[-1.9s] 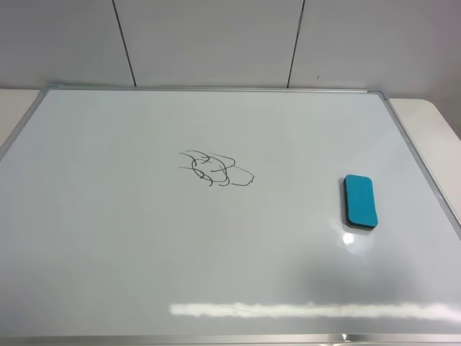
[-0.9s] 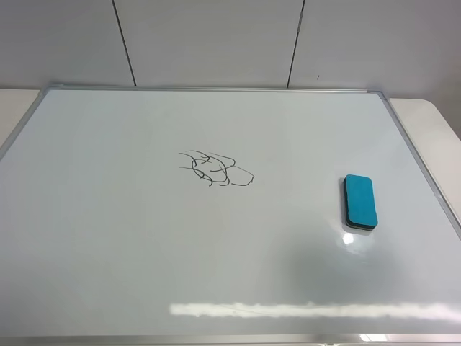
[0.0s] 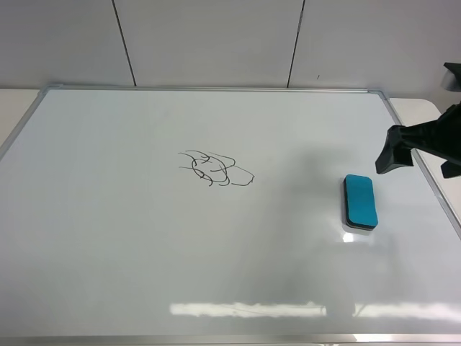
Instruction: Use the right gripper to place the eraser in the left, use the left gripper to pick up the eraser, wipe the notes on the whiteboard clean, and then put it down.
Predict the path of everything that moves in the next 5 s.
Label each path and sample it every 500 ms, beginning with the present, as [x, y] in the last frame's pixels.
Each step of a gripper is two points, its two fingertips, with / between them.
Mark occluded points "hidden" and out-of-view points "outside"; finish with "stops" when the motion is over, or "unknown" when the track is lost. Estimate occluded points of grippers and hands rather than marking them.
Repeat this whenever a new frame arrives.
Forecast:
blue whiteboard eraser: [360, 202] [360, 202] [360, 202] [360, 202] [360, 202] [360, 202] [360, 202] [358, 202] [321, 206] [247, 227] [168, 216]
right gripper: [378, 173]/[444, 177] [361, 182]/[422, 186] [344, 190]/[402, 190] [339, 189]/[396, 187] [353, 187]/[383, 186] [364, 186]/[374, 186] [366, 194]/[371, 194] [362, 202]/[367, 202] [324, 207]/[329, 207] [249, 224]/[254, 224] [170, 213]/[175, 212]

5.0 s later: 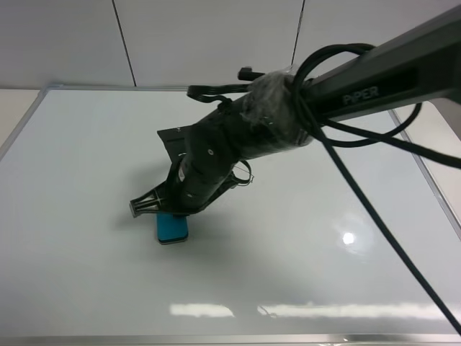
blue whiteboard eraser: [171, 216] [132, 216] [130, 216] [158, 215] [162, 214] stops
right gripper: [173, 213]/[178, 212] [134, 213]/[139, 212] [132, 213]/[138, 212] [107, 226]/[170, 209] [118, 202]/[185, 184] [160, 149]/[225, 129] outside outside outside outside outside

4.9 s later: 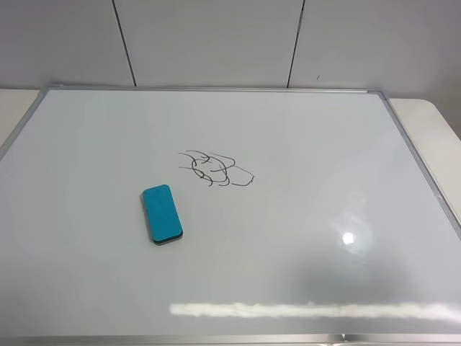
left gripper: outside outside outside outside outside outside outside outside [0, 213]/[55, 204] [47, 188]/[128, 181] [72, 196]/[149, 187]

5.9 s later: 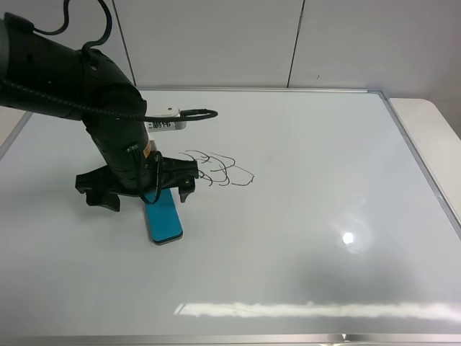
blue whiteboard eraser: [162, 214] [162, 214] [162, 214] [162, 214] [162, 215] [161, 195] [161, 175] [175, 168] [212, 182] [233, 188] [193, 162]
left gripper: [117, 211]/[183, 202] [127, 218]/[190, 209] [130, 221]/[192, 213] [142, 218]/[179, 213] [146, 217]/[176, 213] [147, 195]/[175, 194] [147, 173]/[174, 176] [162, 164]/[188, 169] [200, 178]/[225, 184] [221, 184]/[245, 190] [182, 158]/[205, 164]

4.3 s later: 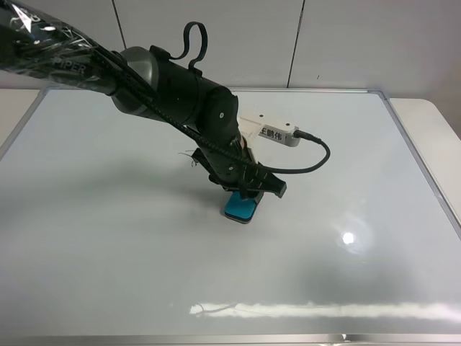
blue whiteboard eraser: [246, 197] [210, 172] [183, 155] [209, 165] [237, 182] [226, 172] [191, 146] [236, 169] [230, 174] [183, 167] [136, 159]
left gripper: [233, 193]/[259, 200] [198, 168]/[222, 174] [171, 151]/[194, 156] [197, 161]/[220, 167] [224, 177]/[249, 184] [214, 169]/[238, 174] [179, 143]/[202, 148] [224, 166]/[248, 171] [217, 171]/[242, 177] [170, 164]/[196, 169] [122, 156]/[150, 160]

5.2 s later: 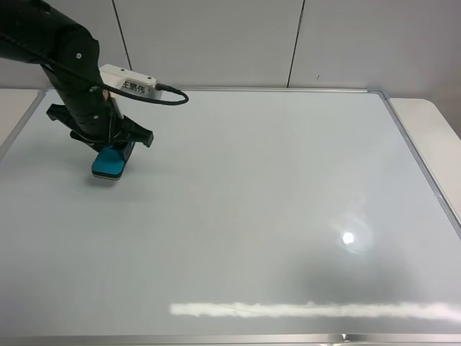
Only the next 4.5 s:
blue whiteboard eraser: [114, 155] [66, 190] [63, 195] [73, 202] [78, 205] stops
left gripper: [99, 152]/[128, 156] [50, 188]/[81, 190] [47, 195]/[78, 197] [27, 197]/[85, 204] [17, 189]/[88, 198] [7, 143]/[60, 148] outside outside outside outside

